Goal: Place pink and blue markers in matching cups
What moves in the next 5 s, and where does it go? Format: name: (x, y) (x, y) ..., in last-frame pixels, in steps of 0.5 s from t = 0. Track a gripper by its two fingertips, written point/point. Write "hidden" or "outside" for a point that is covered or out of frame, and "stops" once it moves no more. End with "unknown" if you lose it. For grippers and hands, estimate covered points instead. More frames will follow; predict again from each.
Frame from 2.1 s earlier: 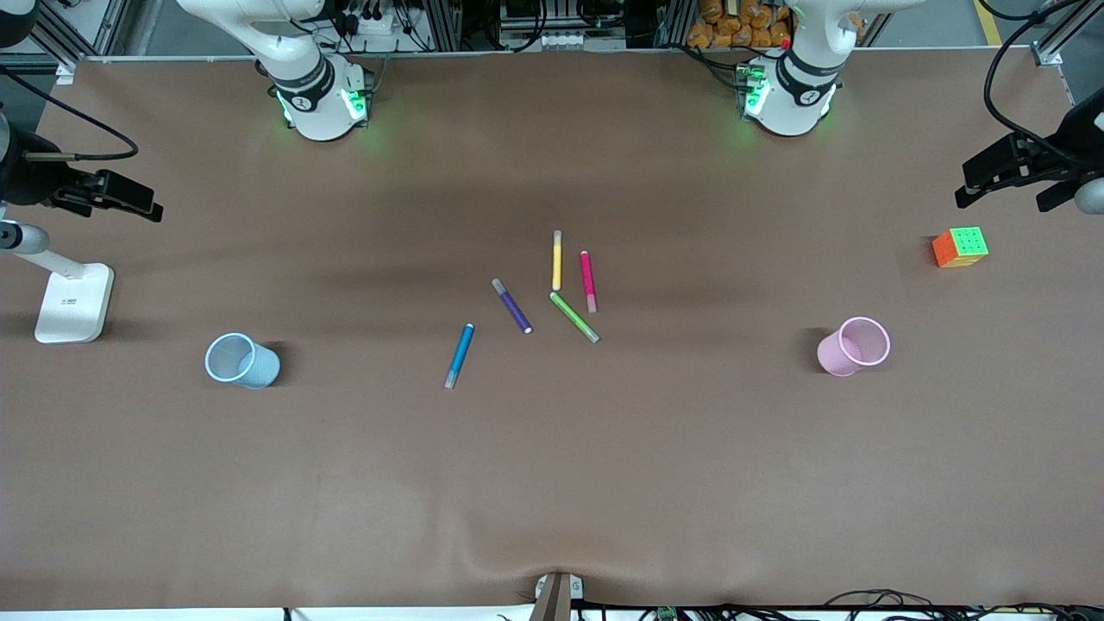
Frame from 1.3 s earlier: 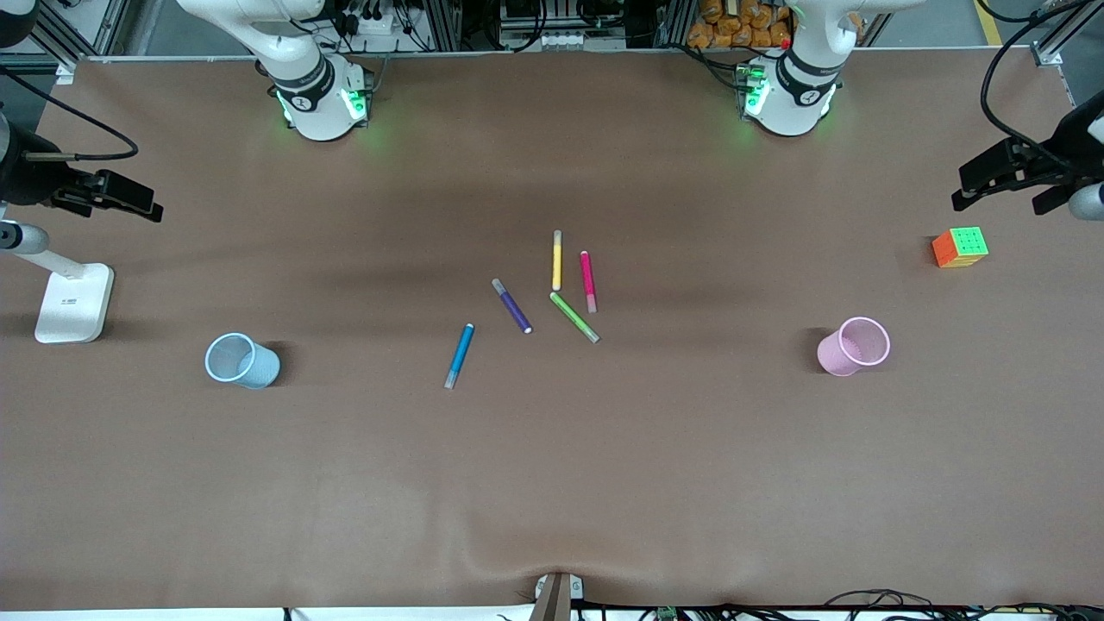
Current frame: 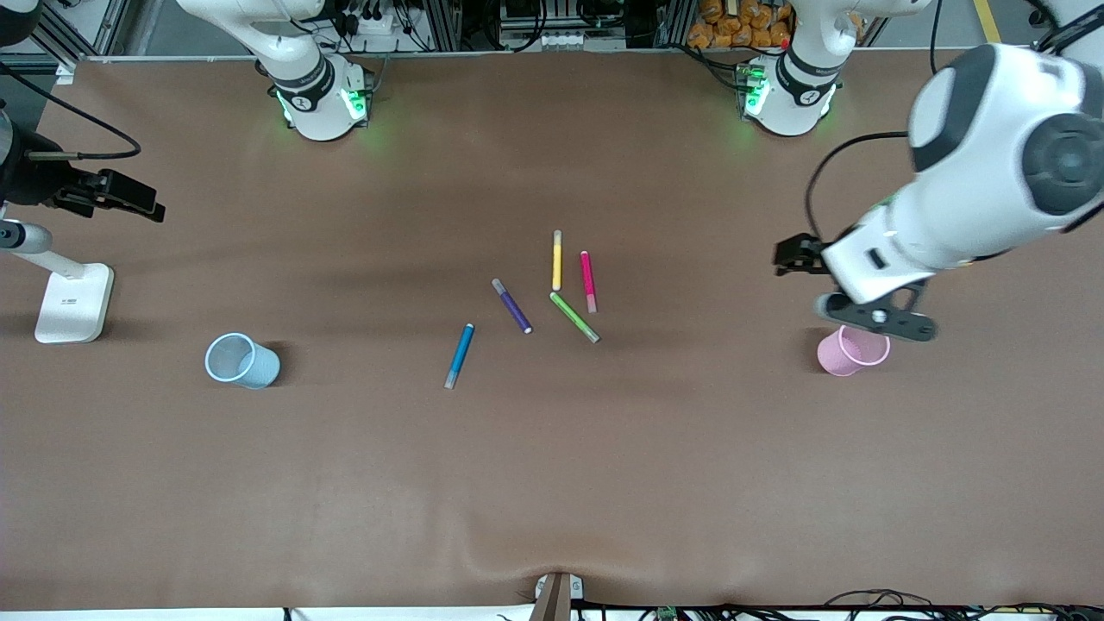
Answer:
pink marker: (588, 281) (588, 281) (588, 281) (588, 281) (588, 281) hidden hidden hidden hidden hidden (649, 297)
robot's left gripper: (780, 273)/(841, 288) (706, 295)/(763, 310) (639, 306)/(692, 312) (592, 305)/(640, 301) (580, 309)/(624, 302) (575, 309)/(611, 303) (575, 305)/(606, 299) (582, 304)/(608, 300) (591, 304)/(601, 303) (592, 309)/(600, 307) (650, 323)/(659, 321)
robot's right gripper: (96, 211)/(161, 215) (110, 217)/(175, 219) (122, 228)/(187, 229) (123, 230)/(188, 231) (124, 230)/(189, 231) (171, 240)/(235, 237) (224, 271)/(283, 266) (226, 294)/(288, 287) (258, 318)/(318, 317) (312, 347)/(367, 349) (389, 359)/(437, 367)

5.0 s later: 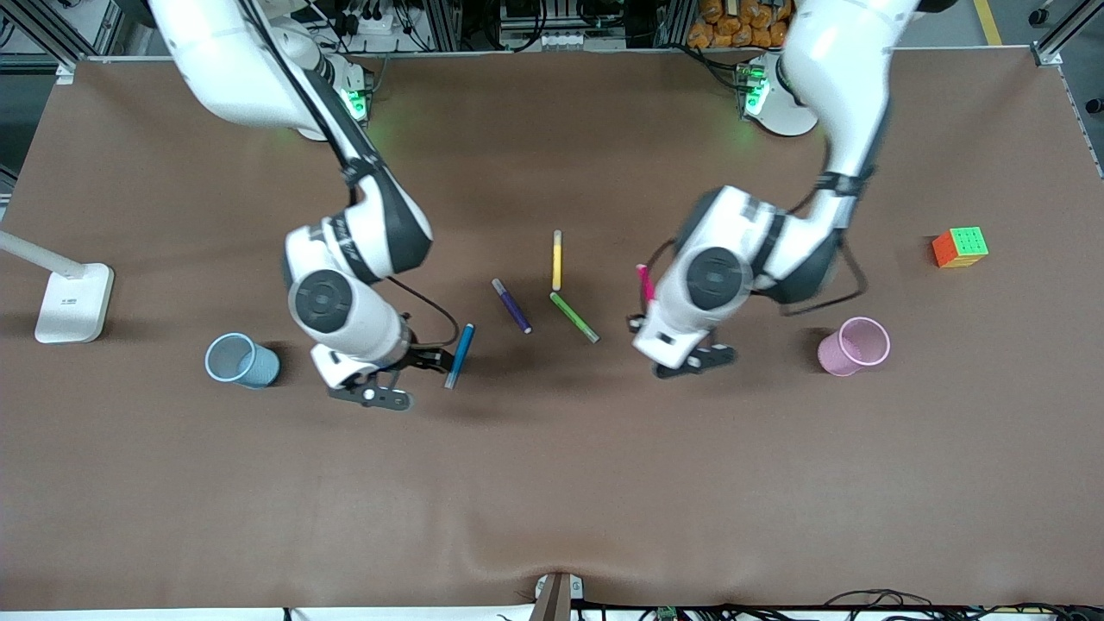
pink marker: (649, 297) (747, 320) (844, 329) (866, 335) (885, 341) (897, 345) hidden hidden hidden hidden hidden
blue marker: (459, 355) (459, 355) (459, 355) (459, 355) (459, 354) (440, 352) (369, 349) (286, 348) (249, 353) (231, 357) (217, 361)
robot's left gripper: (656, 326)/(665, 323) (755, 352)/(765, 349) (853, 363)/(864, 361) (945, 371)/(957, 368) (925, 380)/(937, 377) (915, 386)/(925, 382) (899, 379)/(909, 375) (889, 374)/(898, 369) (881, 377)/(900, 366) (862, 383)/(911, 356) (866, 390)/(920, 364)
robot's right gripper: (392, 359)/(440, 368) (418, 373)/(463, 380) (425, 375)/(469, 381) (437, 374)/(481, 380) (444, 378)/(468, 382) (445, 379)/(453, 379) (366, 380)/(375, 378) (284, 387)/(293, 383) (265, 391)/(273, 385) (252, 392)/(259, 384) (238, 394)/(244, 385)

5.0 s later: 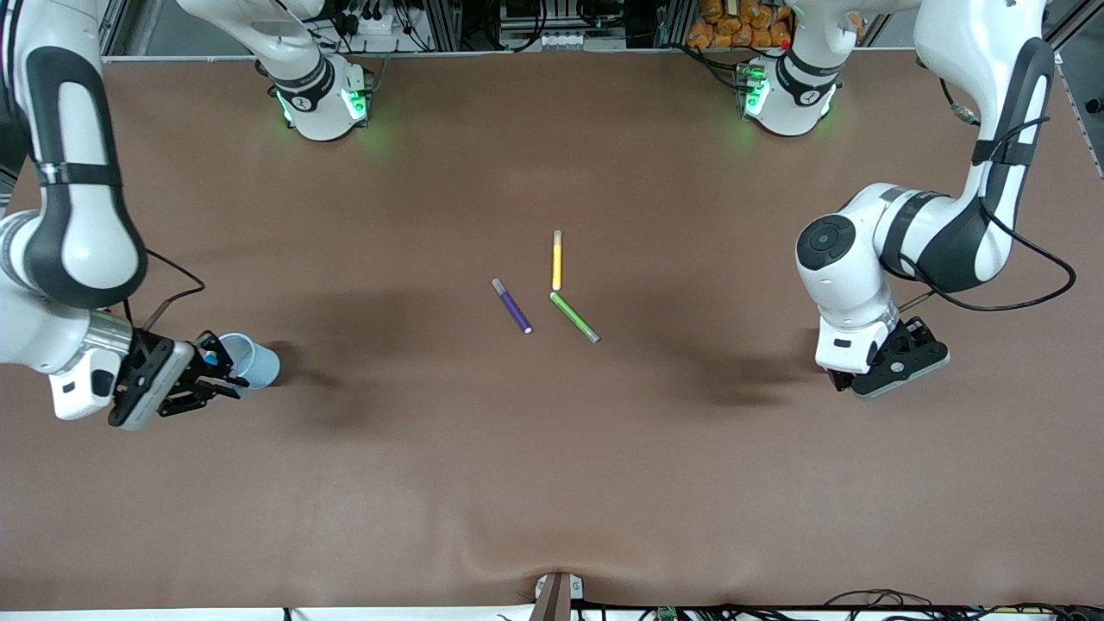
blue marker: (217, 361) (215, 359) (221, 357) (232, 358) (236, 360) stops
robot's left gripper: (866, 390)/(920, 364) (871, 397)/(929, 373) (873, 396)/(933, 374) (873, 358)/(937, 343) (868, 285)/(935, 277) (896, 251)/(963, 251) (922, 224)/(996, 229) (960, 224)/(1035, 226) (980, 213)/(1054, 209) (995, 212)/(1070, 206) (989, 211)/(1064, 206)
robot's right gripper: (239, 394)/(245, 385) (228, 380)/(232, 370) (239, 361)/(242, 351) (250, 355)/(251, 345) (244, 355)/(245, 346) (228, 375)/(237, 335) (202, 379)/(216, 328) (199, 370)/(221, 321) (180, 339)/(223, 300) (123, 306)/(182, 287) (93, 267)/(156, 266)

